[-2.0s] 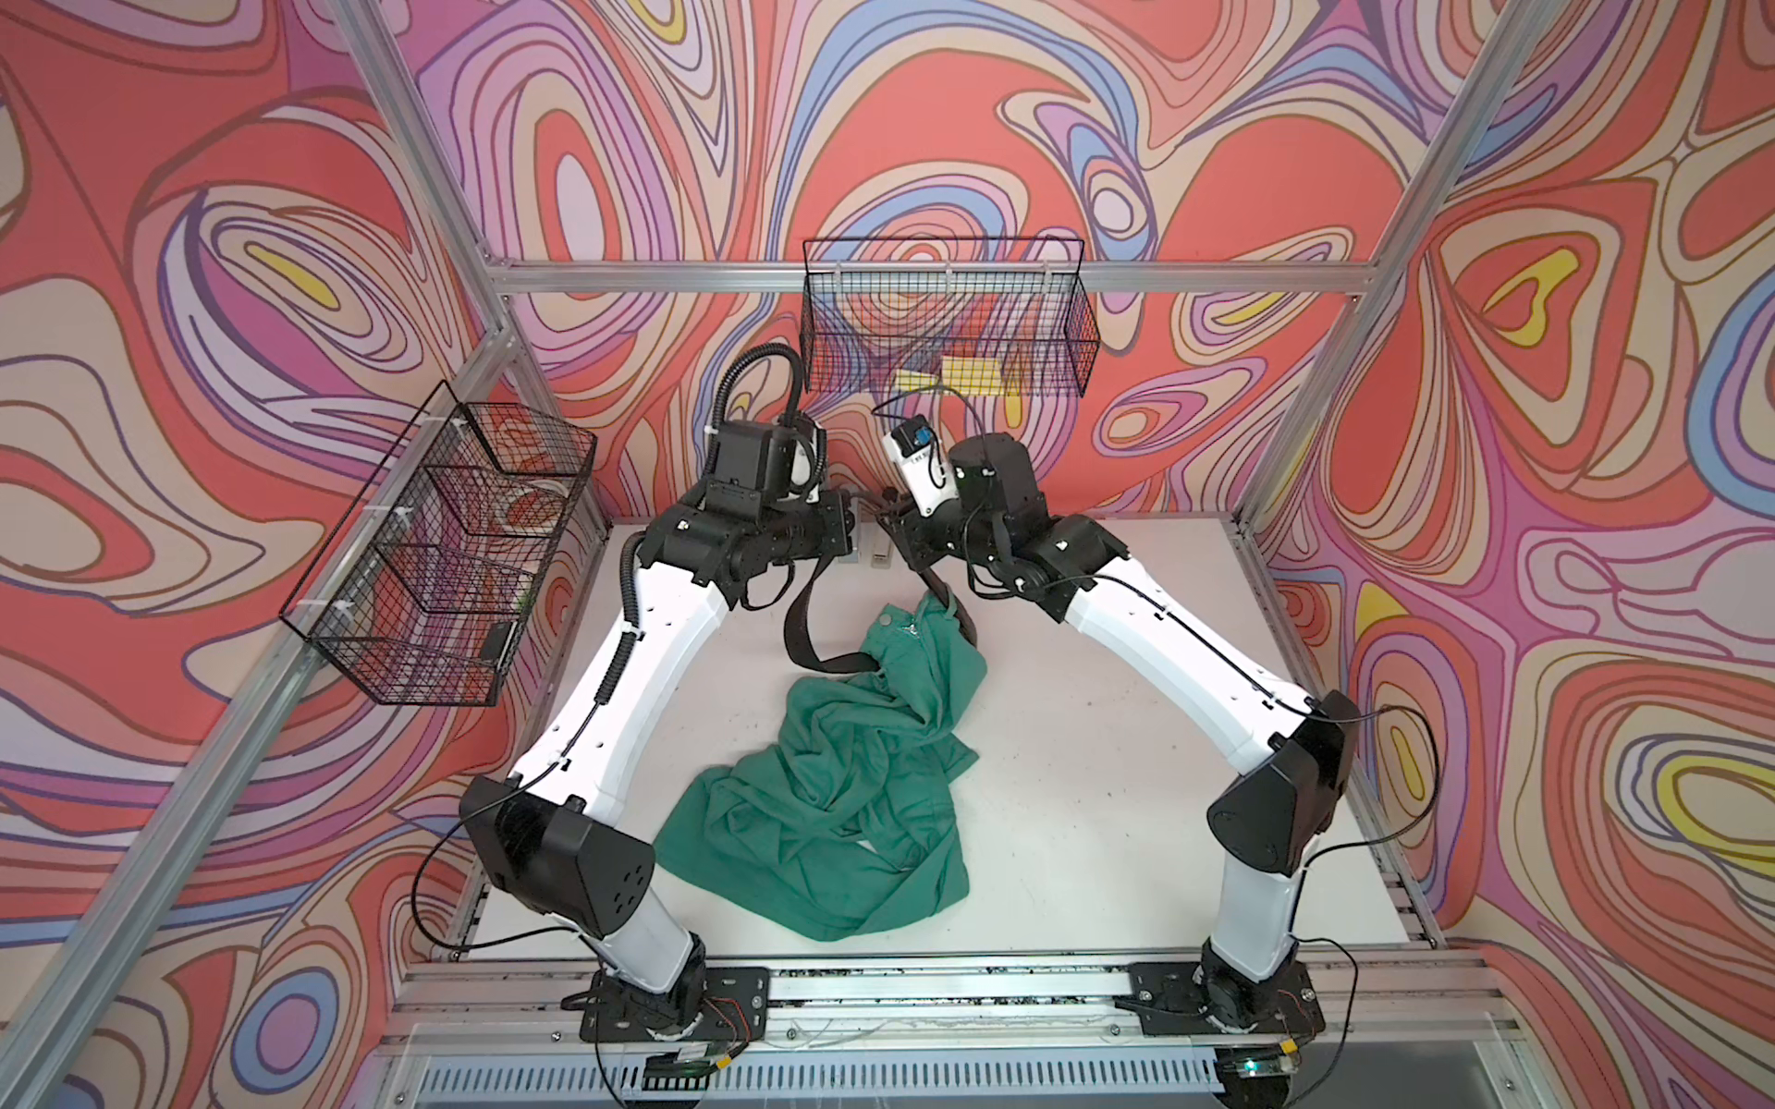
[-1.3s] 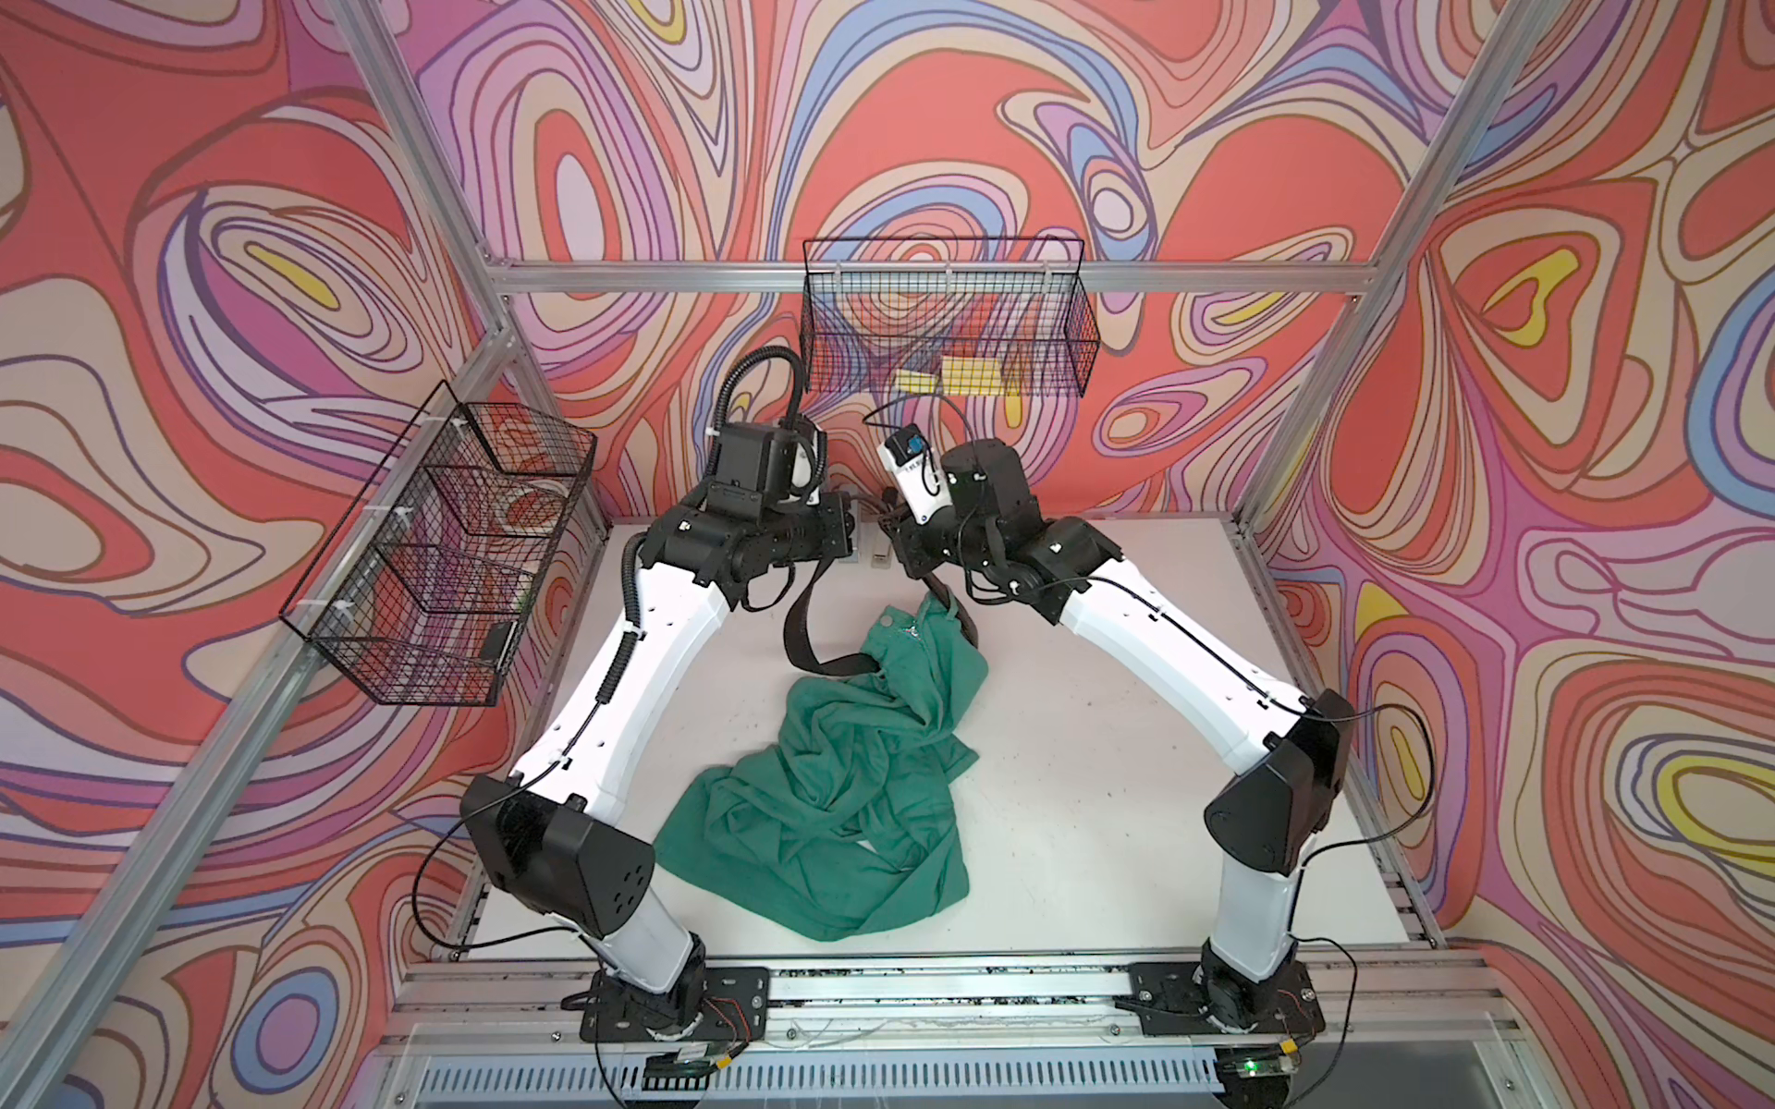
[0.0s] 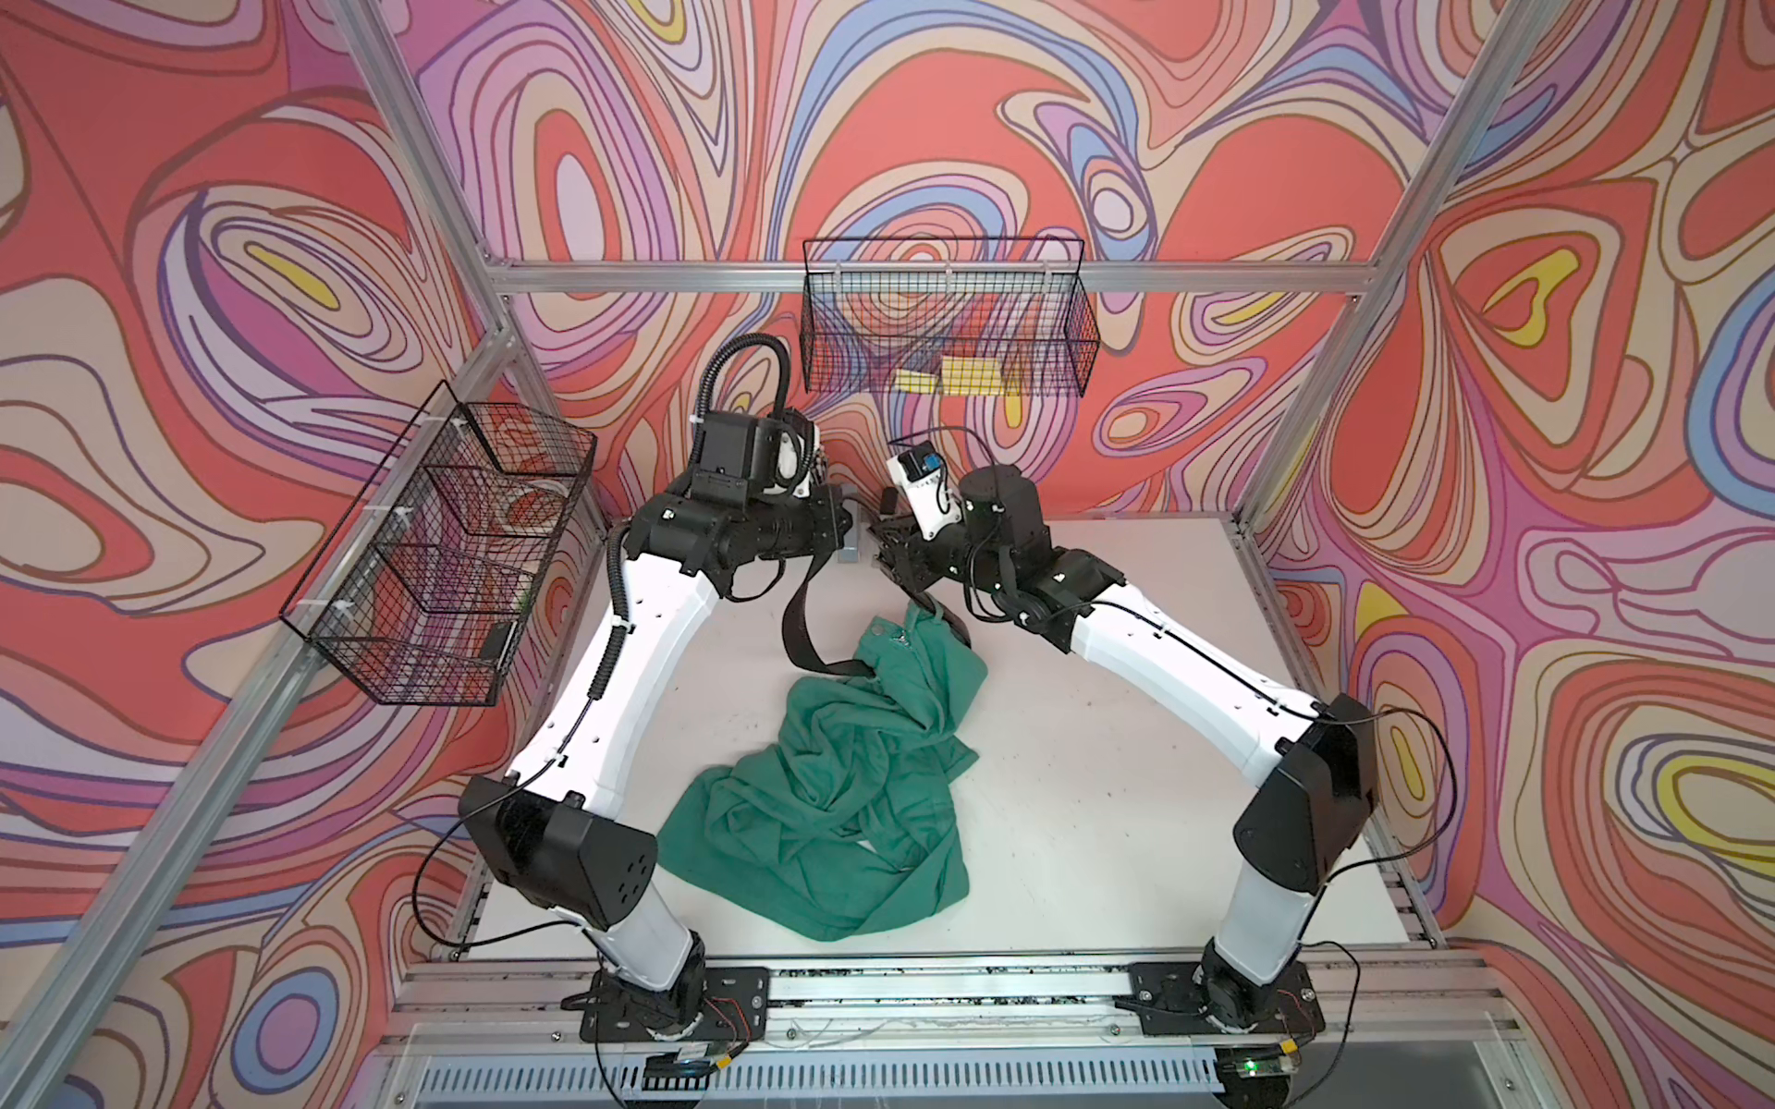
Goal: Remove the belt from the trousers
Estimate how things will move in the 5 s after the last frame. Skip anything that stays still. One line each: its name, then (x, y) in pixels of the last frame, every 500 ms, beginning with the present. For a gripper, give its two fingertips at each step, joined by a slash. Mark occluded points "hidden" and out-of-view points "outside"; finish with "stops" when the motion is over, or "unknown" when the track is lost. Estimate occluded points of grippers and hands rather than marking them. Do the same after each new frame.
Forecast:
robot's left gripper: (851, 513)/(853, 513) (847, 500)/(849, 499) (839, 501)/(841, 500) (830, 506)/(854, 504) (864, 485)/(905, 521) (913, 478)/(944, 530) (908, 524)/(934, 569) (902, 533)/(906, 537) (893, 511)/(898, 513) stops
robot's right gripper: (881, 532)/(887, 529) (884, 539)/(890, 535) (883, 553)/(891, 548) (918, 559)/(926, 555) (945, 567)/(953, 561) (948, 572)/(955, 566) (948, 571)/(955, 566) (938, 568)/(956, 556) (946, 516)/(976, 504) (924, 519)/(947, 508) (924, 522)/(933, 518)

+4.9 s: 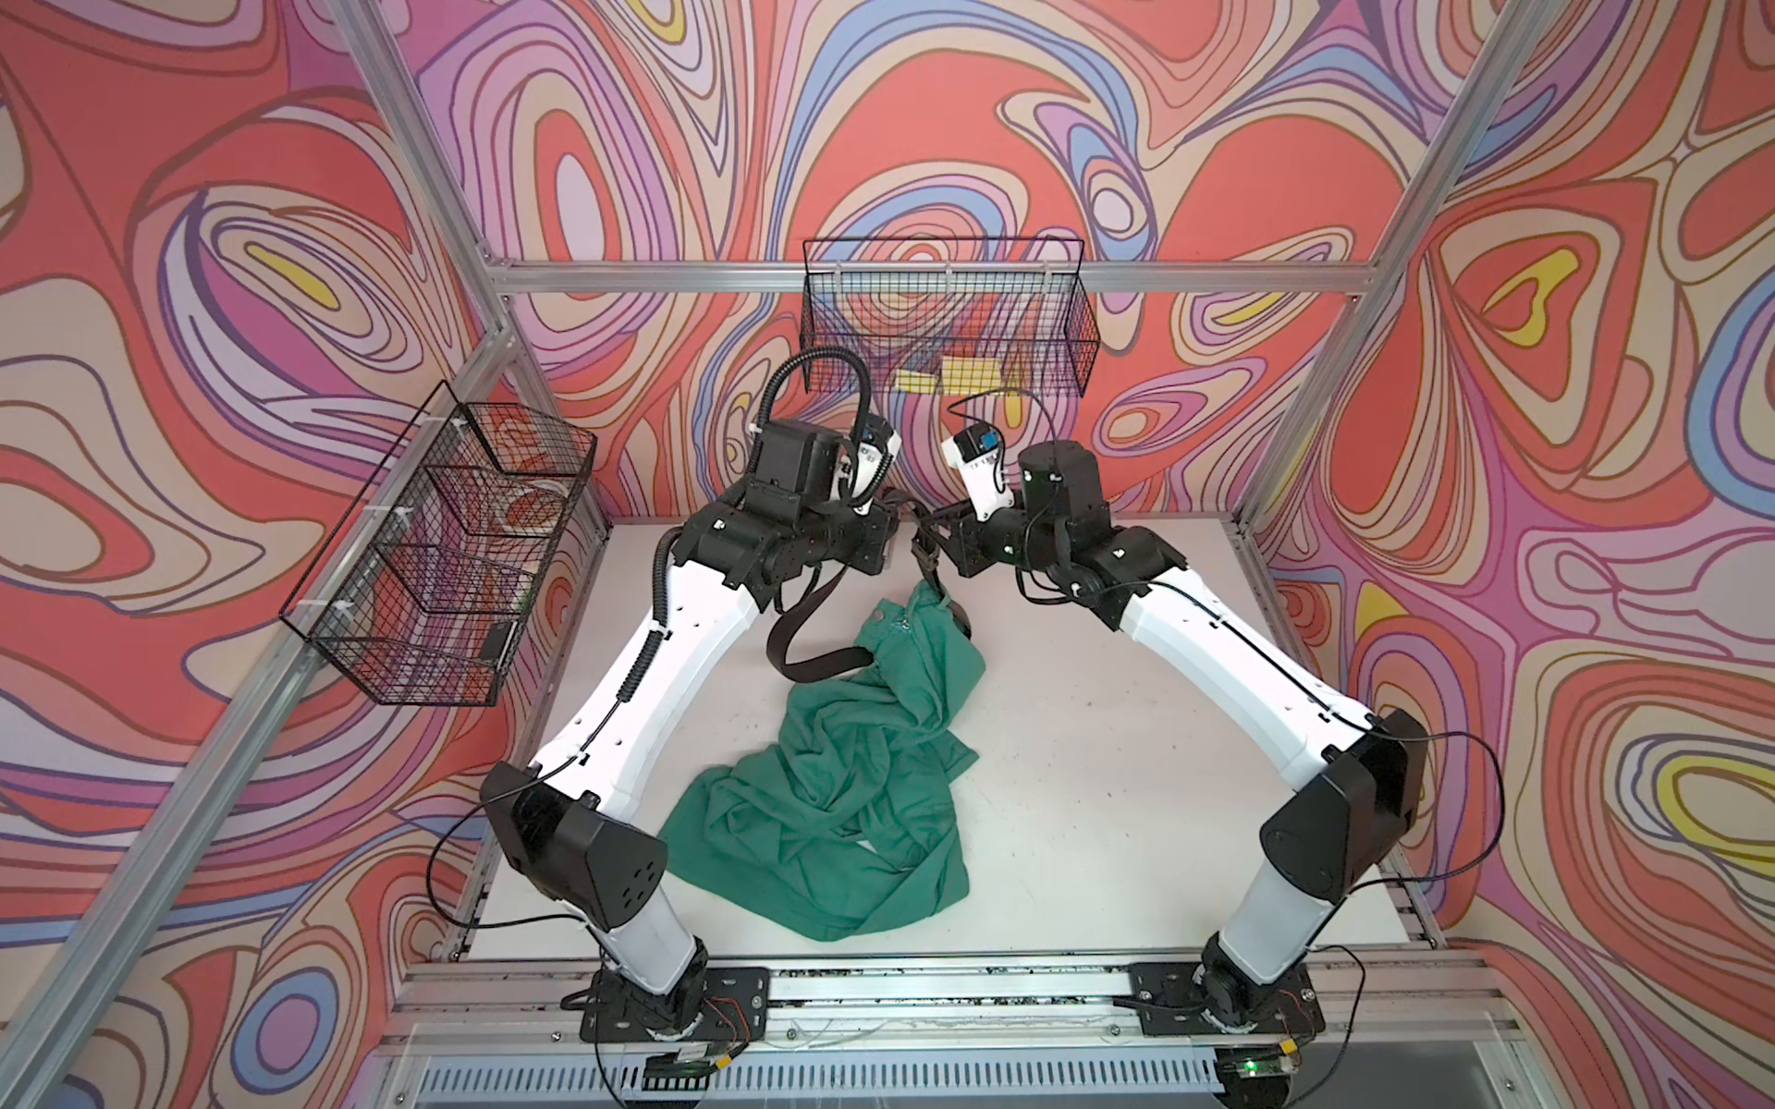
dark belt: (854, 591) (854, 591) (854, 593) (857, 591) (854, 593) (852, 593) (839, 530) (825, 462) (816, 544) (834, 615) (908, 593)
robot's left gripper: (898, 518)/(903, 520) (898, 519)/(903, 521) (899, 521)/(904, 523) (899, 513)/(904, 514) (882, 514)/(887, 514) (873, 509)/(877, 509) (865, 498)/(869, 496) (799, 389)/(802, 388) (804, 429)/(807, 429) (809, 539)/(844, 533) (906, 570)/(943, 607)
robot's right gripper: (923, 522)/(935, 516) (926, 520)/(932, 517) (926, 520)/(930, 518) (923, 528)/(931, 524) (912, 530)/(914, 529) (910, 527)/(911, 526) (907, 525)/(910, 524) (952, 610)/(960, 607) (971, 611)/(971, 611) (979, 574)/(980, 574) (984, 579)/(984, 578)

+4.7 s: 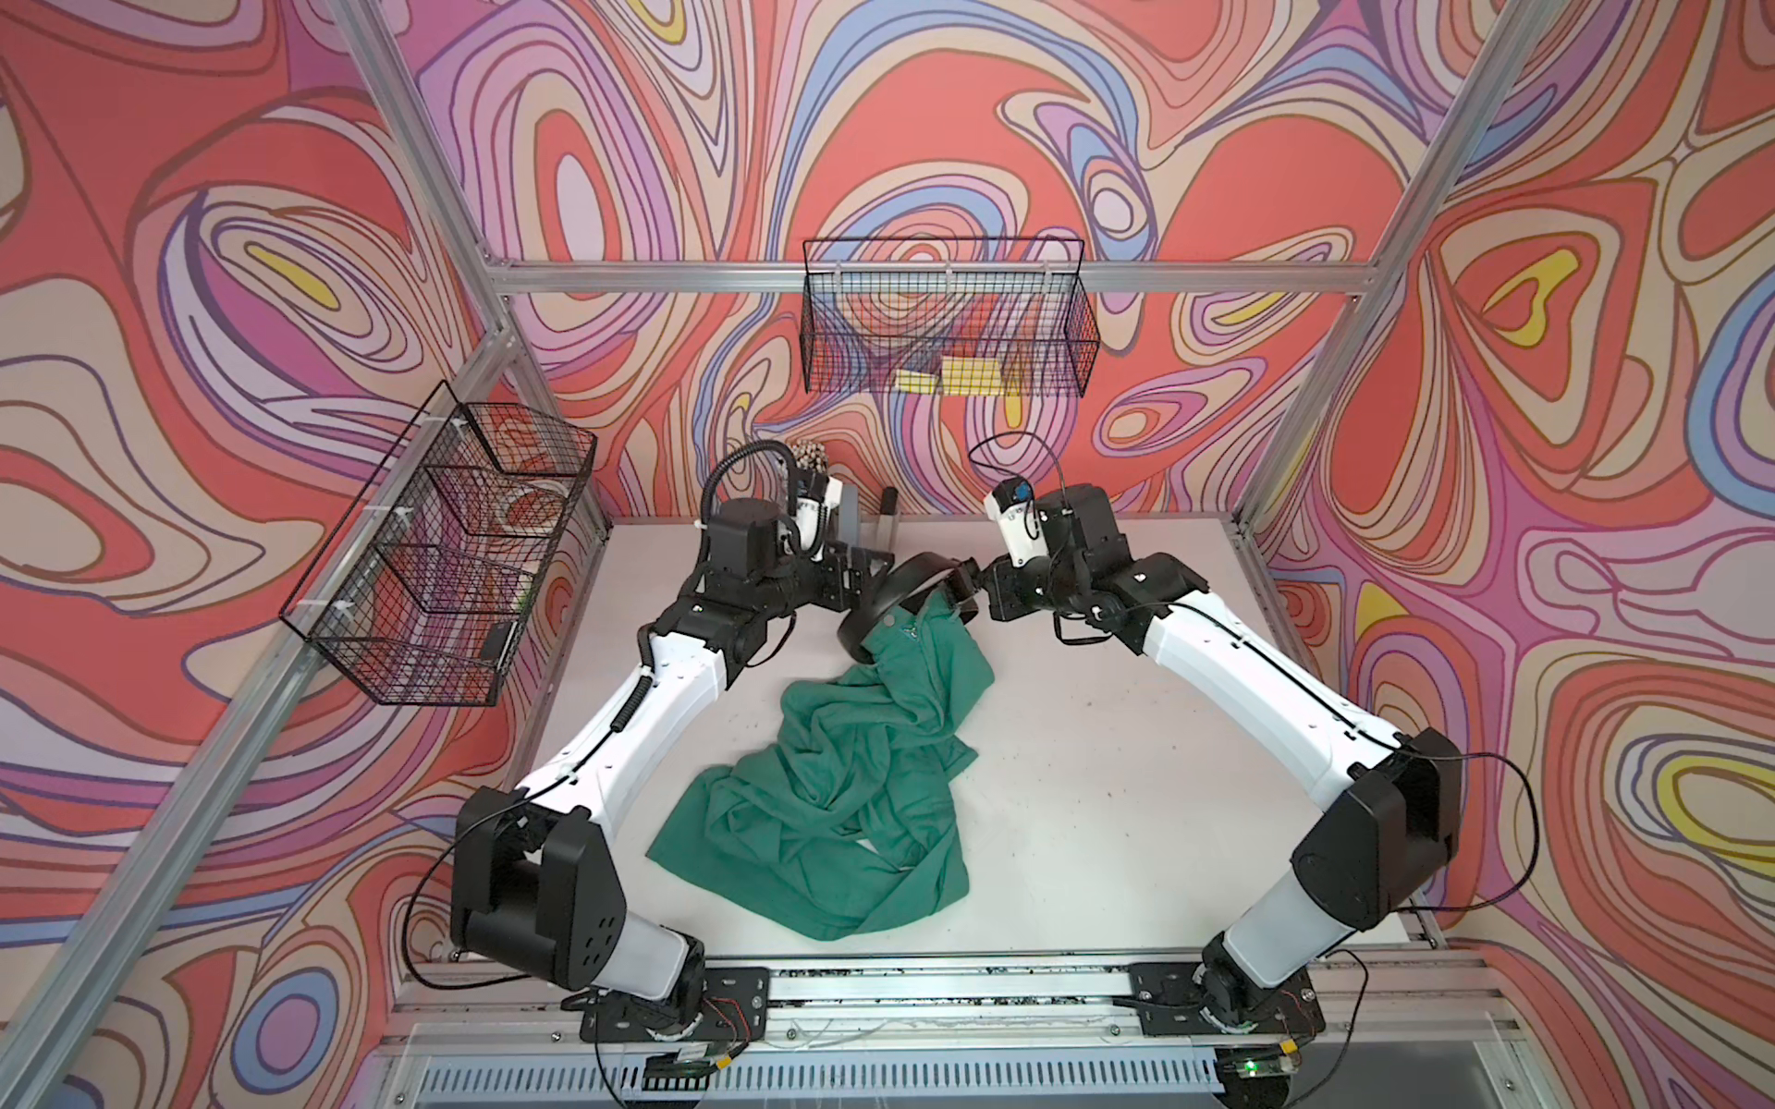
dark belt: (899, 593) (917, 593) (934, 593) (942, 586) (943, 561) (946, 530) (937, 517) (937, 567) (953, 597) (949, 583) (935, 577)
green trousers: (843, 787) (843, 787) (843, 787) (843, 787) (845, 781) (848, 775) (870, 765) (908, 760) (924, 765) stops
robot's left gripper: (850, 542)/(893, 556) (927, 572)/(959, 616) (963, 557)/(991, 601) (978, 552)/(994, 574) (958, 481)/(978, 493) (958, 415)/(980, 424) (868, 343)/(892, 351) (860, 562)/(881, 566) (869, 595)/(889, 603) (869, 505)/(890, 512) (850, 465)/(871, 469)
robot's right gripper: (982, 577)/(982, 577) (983, 579)/(983, 579) (980, 581)/(981, 580) (979, 561)/(1002, 555) (996, 583)/(1045, 577) (942, 614)/(981, 611) (977, 594)/(990, 594) (1030, 568)/(1032, 567) (1022, 564)/(1045, 558) (979, 598)/(1017, 581) (979, 597)/(1007, 583)

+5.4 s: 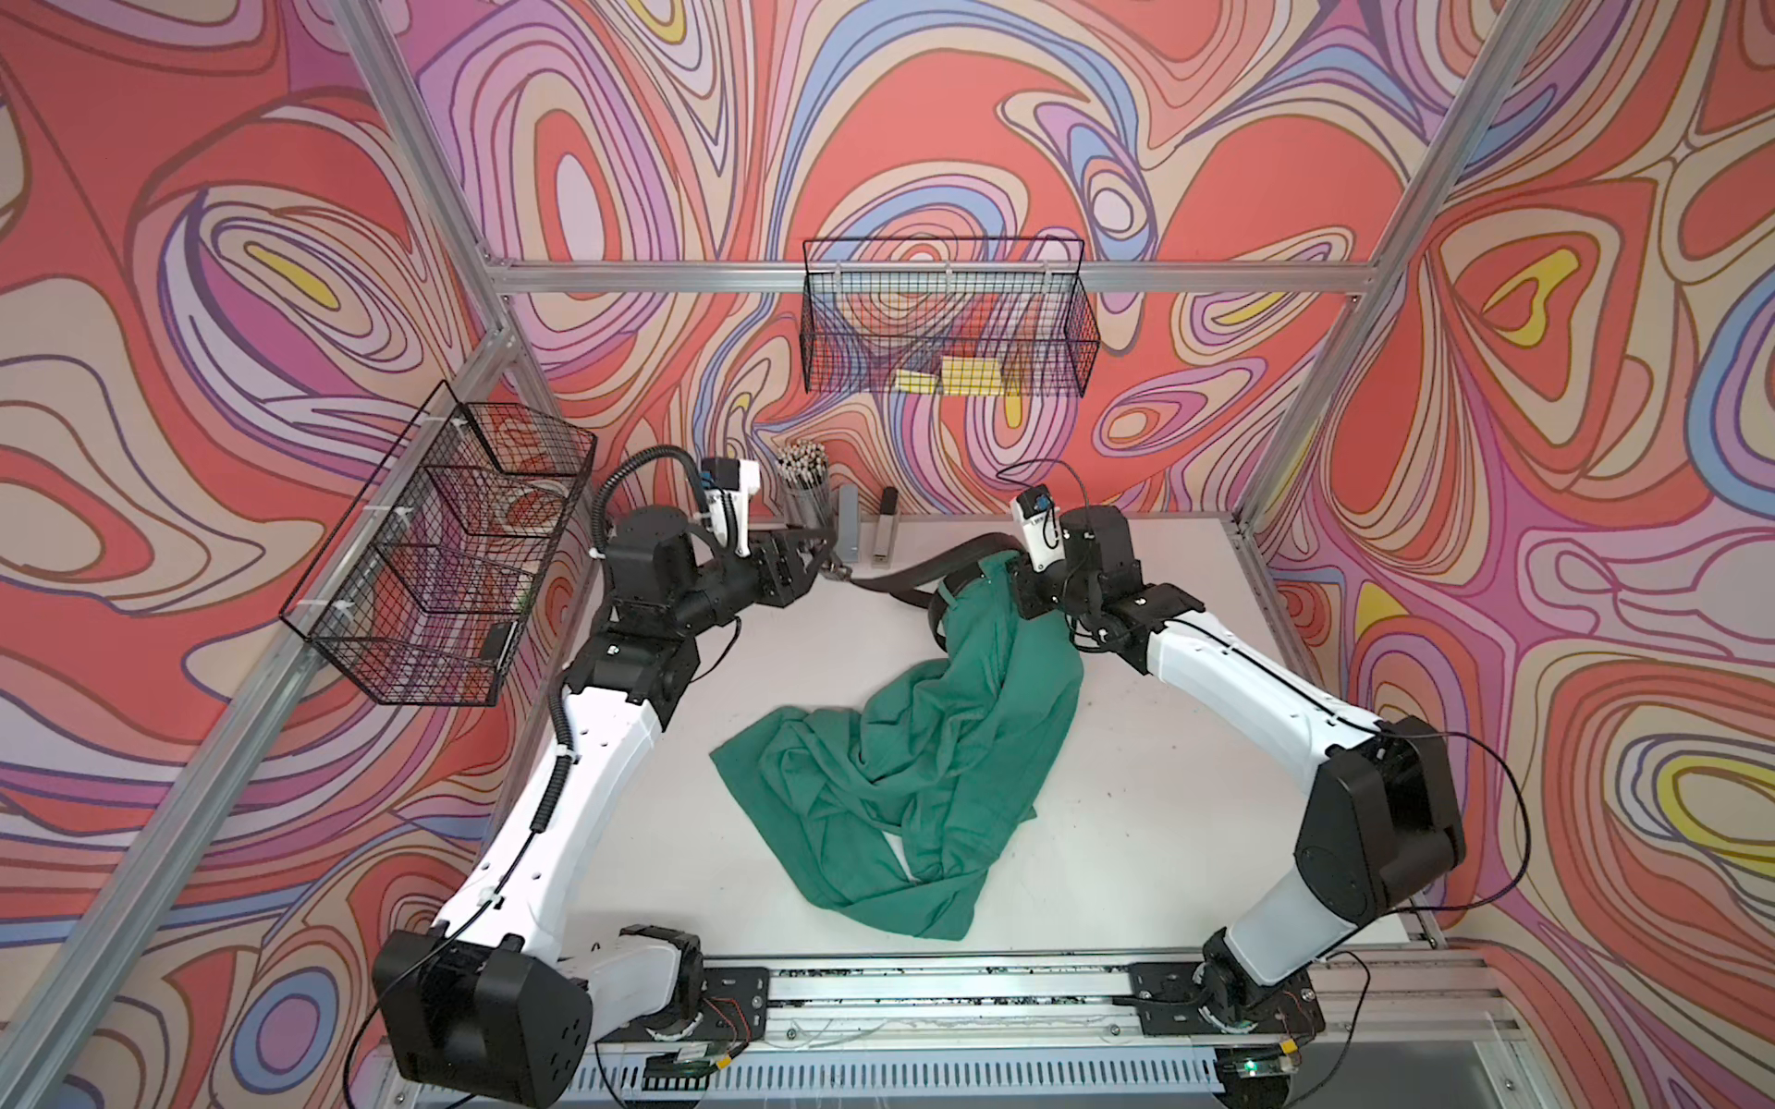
dark belt: (926, 577) (945, 585) (964, 594) (973, 596) (964, 557) (941, 562) (914, 579) (887, 596) (885, 568) (883, 539) (865, 530)
robot's left gripper: (811, 533)/(833, 537) (811, 570)/(851, 587) (979, 550)/(1011, 584) (1000, 564)/(1003, 567) (989, 526)/(994, 531) (852, 450)/(858, 456) (865, 573)/(891, 592) (908, 495)/(948, 543) (988, 540)/(992, 546) (889, 428)/(897, 435) (833, 441)/(840, 445)

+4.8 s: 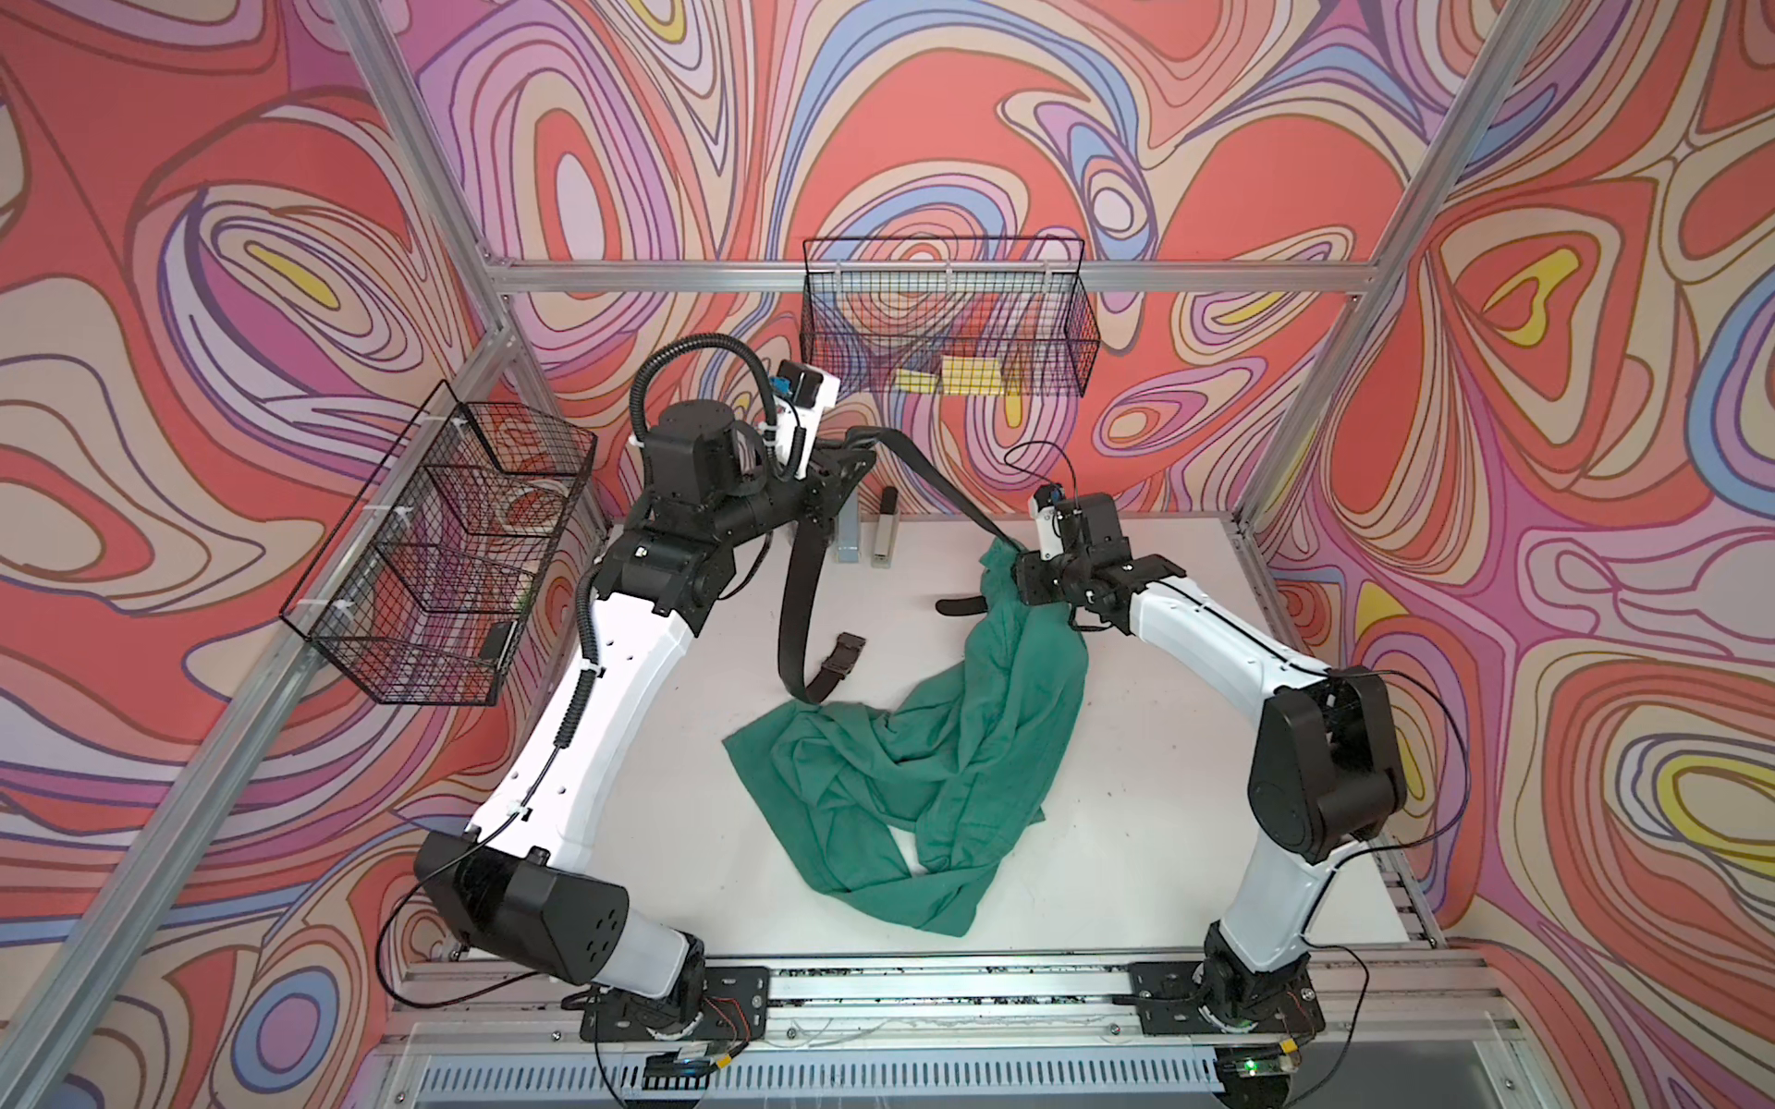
dark belt: (871, 543) (857, 510) (762, 448) (781, 548) (757, 672) (723, 714) (704, 717) (753, 729) (794, 767) stops
robot's left gripper: (862, 448)/(870, 454) (814, 412)/(821, 414) (706, 260)/(716, 268) (772, 399)/(780, 403) (762, 499)/(770, 502) (770, 560)/(780, 561) (750, 589)/(806, 597) (748, 547)/(808, 565) (702, 578)/(766, 584) (698, 648)/(760, 650) (695, 671)/(757, 672)
robot's right gripper: (1017, 573)/(1045, 569) (1010, 557)/(1039, 555) (1079, 611)/(1112, 612) (1167, 571)/(1192, 575) (1181, 541)/(1211, 549) (1182, 520)/(1212, 528) (1182, 508)/(1219, 518) (1182, 512)/(1230, 527) (1161, 568)/(1227, 582) (1146, 621)/(1208, 634) (1143, 619)/(1205, 628)

